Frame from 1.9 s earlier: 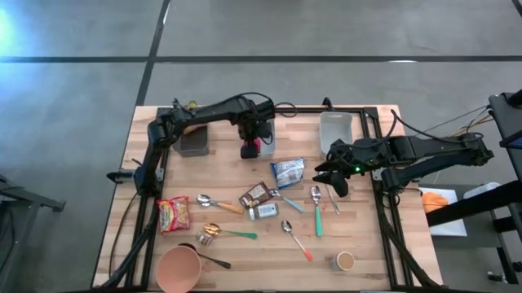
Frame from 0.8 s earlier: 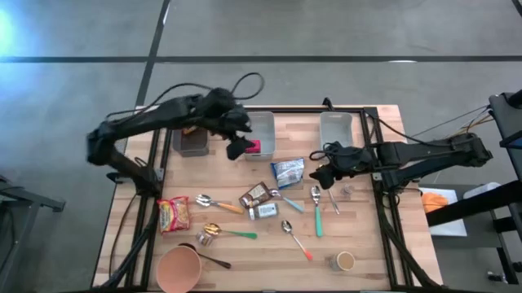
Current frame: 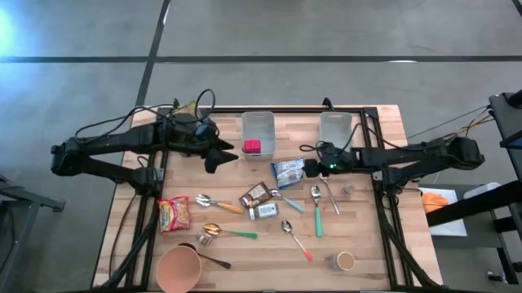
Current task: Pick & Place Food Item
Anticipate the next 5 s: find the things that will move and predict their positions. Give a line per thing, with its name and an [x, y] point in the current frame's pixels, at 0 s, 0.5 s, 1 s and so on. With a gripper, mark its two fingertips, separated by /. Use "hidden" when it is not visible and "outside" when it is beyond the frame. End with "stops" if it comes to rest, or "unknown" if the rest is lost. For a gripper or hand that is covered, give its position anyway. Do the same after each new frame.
silver metal spoon: [329, 193] [329, 193] [329, 193] [329, 193] [329, 193] [329, 192] [329, 189] [329, 185] [332, 165] [335, 140] [338, 128]
robot's right gripper: [302, 169]/[309, 168] [298, 170]/[306, 170] [299, 181]/[306, 177] [320, 178]/[329, 174] [324, 188]/[333, 183] [323, 190]/[332, 184] [325, 186]/[326, 186] [324, 182]/[324, 182] [330, 150]/[330, 150] [334, 126]/[334, 126] [335, 128]/[335, 128]

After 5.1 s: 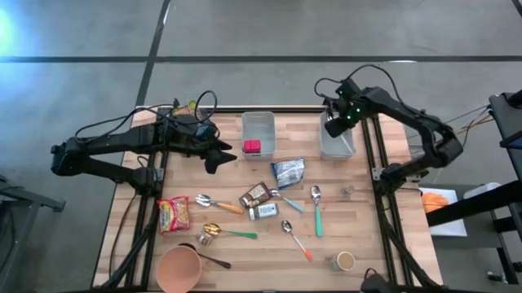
silver metal spoon: [338, 129] [338, 135] stops
robot's right gripper: [336, 130]/[336, 130] [336, 136]/[336, 136] [335, 141]/[335, 141] [336, 140]/[336, 140] [335, 143]/[339, 140] [334, 145]/[343, 140] [341, 140]/[350, 134] [340, 158]/[347, 150] [343, 181]/[348, 170] [349, 193]/[359, 187] [348, 194]/[359, 188]

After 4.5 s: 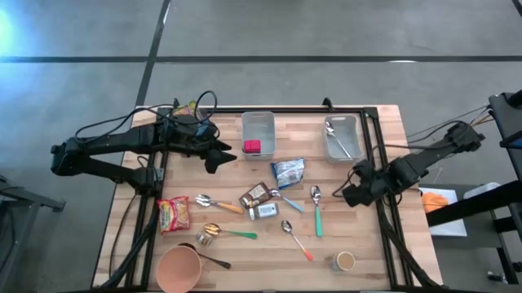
robot's right gripper: [349, 193]/[359, 187] [348, 194]/[359, 188] [344, 195]/[355, 191] [344, 192]/[356, 190] [343, 189]/[355, 187] [343, 192]/[355, 189] [344, 191]/[352, 189] [346, 191]/[351, 190] [339, 194]/[346, 191] [339, 189]/[352, 185] [341, 180]/[354, 175]

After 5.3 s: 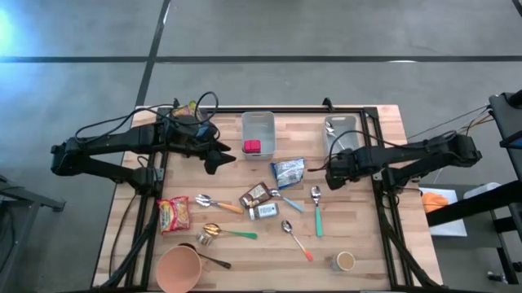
small clear jar: hidden hidden hidden hidden hidden hidden [304, 170] [289, 171] [273, 172] [269, 172] [268, 171]
robot's left gripper: [231, 150]/[235, 159] [230, 150]/[235, 159] [230, 150]/[235, 159] [230, 150]/[235, 159] [230, 150]/[235, 159] [238, 148]/[241, 160] [259, 152]/[260, 171] [269, 160]/[270, 180] [271, 169]/[269, 188] [270, 172]/[268, 190] [270, 174]/[268, 187]
robot's right gripper: [340, 179]/[353, 174] [338, 183]/[350, 179] [340, 183]/[352, 179] [342, 182]/[350, 179] [334, 184]/[341, 180] [317, 181]/[322, 175] [303, 174]/[307, 169] [285, 176]/[287, 169] [272, 179]/[274, 172] [268, 178]/[269, 170] [267, 178]/[267, 170]

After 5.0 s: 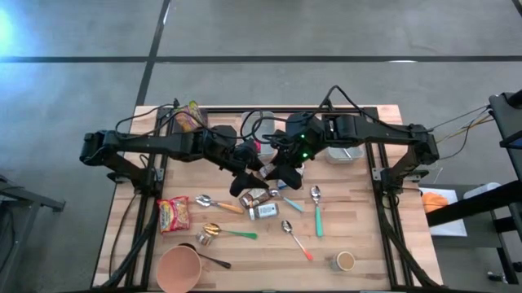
small clear jar: [268, 171] [268, 171] [267, 173] [268, 168] [269, 164] [270, 161] [271, 158] [272, 153] [273, 150] [273, 150] [273, 155]
robot's left gripper: [270, 174]/[268, 187] [270, 178]/[268, 186] [269, 180]/[267, 188] [270, 173]/[269, 182] [274, 166]/[273, 176] [275, 165]/[274, 174] [275, 165]/[274, 175] [276, 164]/[275, 173] [280, 156]/[278, 166] [280, 156]/[278, 165] [278, 161]/[276, 171]
robot's right gripper: [267, 178]/[267, 170] [267, 178]/[267, 170] [267, 182]/[268, 169] [265, 175]/[268, 161] [270, 166]/[272, 157] [271, 165]/[272, 157] [271, 168]/[272, 159] [270, 167]/[271, 158] [271, 155]/[272, 145] [270, 151]/[271, 141] [277, 155]/[277, 146]

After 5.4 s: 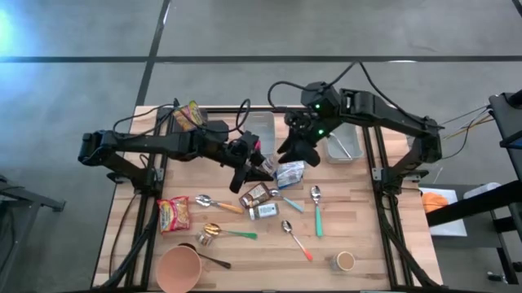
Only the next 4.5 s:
small clear jar: [270, 164] [269, 167] [267, 170] stops
robot's left gripper: [275, 170]/[273, 179] [272, 175]/[270, 183] stops
robot's right gripper: [279, 162]/[278, 154] [272, 152]/[270, 144] [272, 150]/[269, 141] [277, 162]/[269, 151] [277, 164]/[268, 150] [278, 167]/[271, 153] [273, 171]/[273, 157] [266, 179]/[267, 166] [265, 178]/[266, 166] [264, 174]/[265, 167]

